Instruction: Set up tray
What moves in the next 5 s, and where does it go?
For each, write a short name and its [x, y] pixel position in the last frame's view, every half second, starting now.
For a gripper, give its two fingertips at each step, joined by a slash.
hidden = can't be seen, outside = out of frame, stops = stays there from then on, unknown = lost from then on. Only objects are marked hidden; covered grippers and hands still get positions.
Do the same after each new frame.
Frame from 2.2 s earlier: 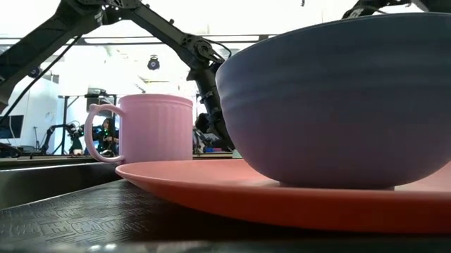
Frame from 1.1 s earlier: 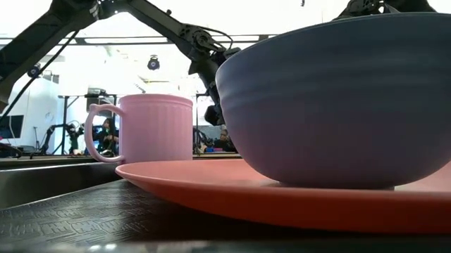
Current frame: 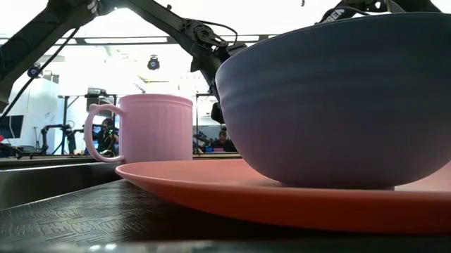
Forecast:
robot's left gripper: [252, 133]/[252, 133] [247, 136]/[247, 136] [241, 140]/[241, 140] [226, 159]/[226, 159] [230, 164]/[230, 164] [235, 164]/[235, 164] [229, 157]/[229, 157] [209, 103]/[209, 103] [170, 88]/[170, 88] [164, 93]/[164, 93] [165, 93]/[165, 93]
robot's right gripper: [256, 143]/[253, 146] [258, 145]/[254, 148] [261, 149]/[265, 156] [265, 165]/[275, 173] [254, 165]/[264, 174] [248, 162]/[258, 172] [258, 169]/[259, 170] [266, 143]/[266, 143] [298, 92]/[298, 92] [379, 53]/[379, 54] outside

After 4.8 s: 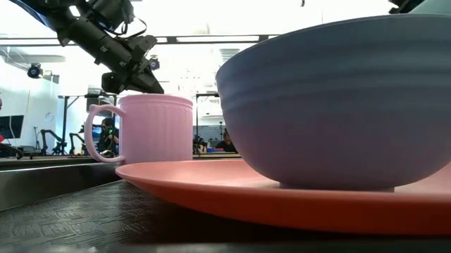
pink mug: [144, 139] [144, 139] [144, 139] [144, 139] [145, 139] [161, 138] stops
grey-blue bowl: [340, 102] [340, 102] [340, 102] [340, 102] [341, 102] [361, 105] stops
coral plate: [331, 194] [331, 194] [331, 194] [331, 194] [333, 195] [354, 189] stops
black tray: [254, 204] [254, 204] [254, 204] [254, 204] [254, 204] [271, 201] stops
robot's left gripper: [164, 94]/[164, 94] [164, 93]/[164, 93] [164, 93]/[164, 93] [164, 93]/[164, 93] [164, 93]/[164, 93] [164, 93]/[164, 93] [164, 93]/[164, 93] [149, 105]/[149, 105] [125, 130]/[133, 126] [131, 150]/[144, 146] [141, 167]/[153, 166]
robot's right gripper: [436, 22]/[437, 22] outside outside outside outside outside [403, 131]/[428, 132] [338, 148]/[354, 150] [300, 149]/[312, 151] [296, 157]/[307, 159] [298, 158]/[309, 159]

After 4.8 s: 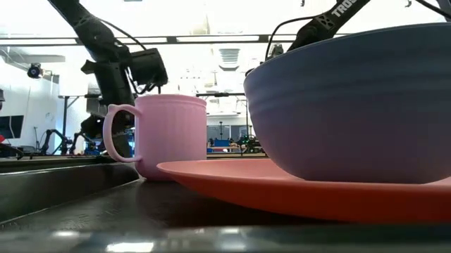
pale fork: hidden hidden hidden hidden [204, 26] [216, 8] [219, 16] [225, 32] [227, 31] [234, 34] [239, 38]
robot's left gripper: [134, 164]/[147, 161] [145, 170]/[151, 170] [161, 160]/[162, 160] [203, 98]/[204, 98] [208, 26]/[208, 25] [219, 3]/[219, 2] [224, 12]/[224, 12] [229, 29]/[230, 28] [233, 31]/[233, 30] [237, 24]/[237, 24] [244, 32]/[244, 32]
robot's right gripper: [298, 158]/[309, 160] [299, 158]/[310, 159] [300, 156]/[308, 158] [269, 131]/[275, 136] [230, 52]/[232, 61] [226, 18]/[227, 37] [231, 7]/[234, 31] [235, 23]/[241, 43] [236, 24]/[241, 43] [238, 29]/[245, 48] [242, 40]/[252, 58]

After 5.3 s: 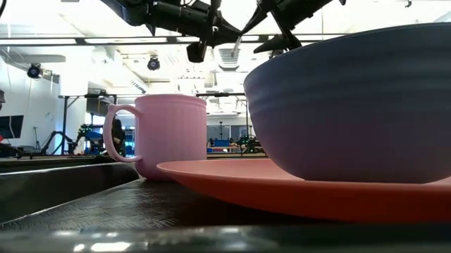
pale fork: [239, 39] [240, 39] [241, 39] [242, 39] [244, 39] [248, 33] [305, 34] hidden hidden hidden hidden
robot's left gripper: [242, 37]/[242, 36] [243, 35]/[244, 34] [246, 31]/[247, 30] [246, 32]/[247, 31] [245, 38]/[246, 36] [231, 47]/[232, 46] [215, 68]/[216, 67] [208, 81]/[208, 81] [205, 87]/[206, 86] stops
robot's right gripper: [243, 42]/[253, 58] [236, 45]/[246, 61] [236, 46]/[245, 59] [237, 48]/[241, 54] [239, 51]/[240, 53] [244, 47]/[245, 48] [300, 52]/[301, 54] [371, 48]/[373, 50] outside outside outside

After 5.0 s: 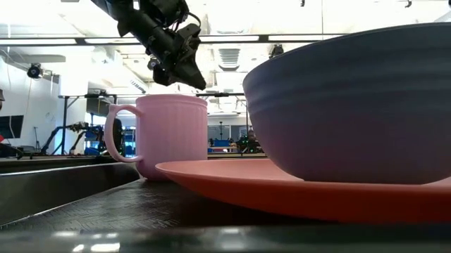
robot's right gripper: outside outside outside outside outside outside outside outside outside [413, 176]/[418, 180] [374, 146]/[380, 150]

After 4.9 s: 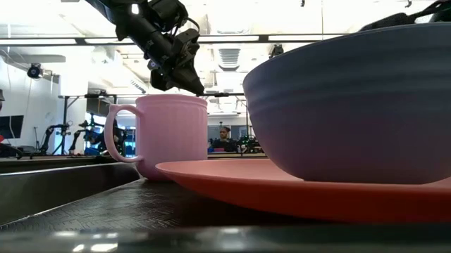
pink mug: [162, 138] [162, 138] [150, 138] [119, 140] [100, 141] [100, 141] [99, 141] [97, 141] [98, 141] [100, 141] [102, 141]
grey-blue bowl: [359, 105] [359, 105] [348, 104] [311, 103] [283, 105] [283, 105] [281, 105] [279, 106] [272, 108] [255, 111] [237, 115]
coral plate: [352, 189] [352, 189] [336, 192] [293, 196] [266, 197] [266, 197] [265, 197] [263, 196] [256, 194] [238, 188] [220, 182]
black tray: [271, 201] [271, 201] [262, 203] [240, 206] [228, 207] [228, 207] [227, 207] [226, 207] [226, 205] [225, 202] [224, 199]
robot's left gripper: [202, 93]/[203, 92] [202, 93]/[203, 92] [200, 97]/[200, 96] [199, 98]/[199, 97] [184, 102]/[184, 101] [112, 108]/[113, 107] [70, 129]/[71, 129] [56, 142]/[56, 142] [64, 161]/[65, 161] [89, 171]/[89, 171] [120, 162]/[120, 162]
robot's right gripper: [382, 156]/[388, 160] [423, 150]/[429, 151] outside outside outside outside [445, 178]/[450, 179] [436, 177]/[440, 177] [437, 177]/[441, 177] [432, 177]/[436, 177] [416, 174]/[420, 175]

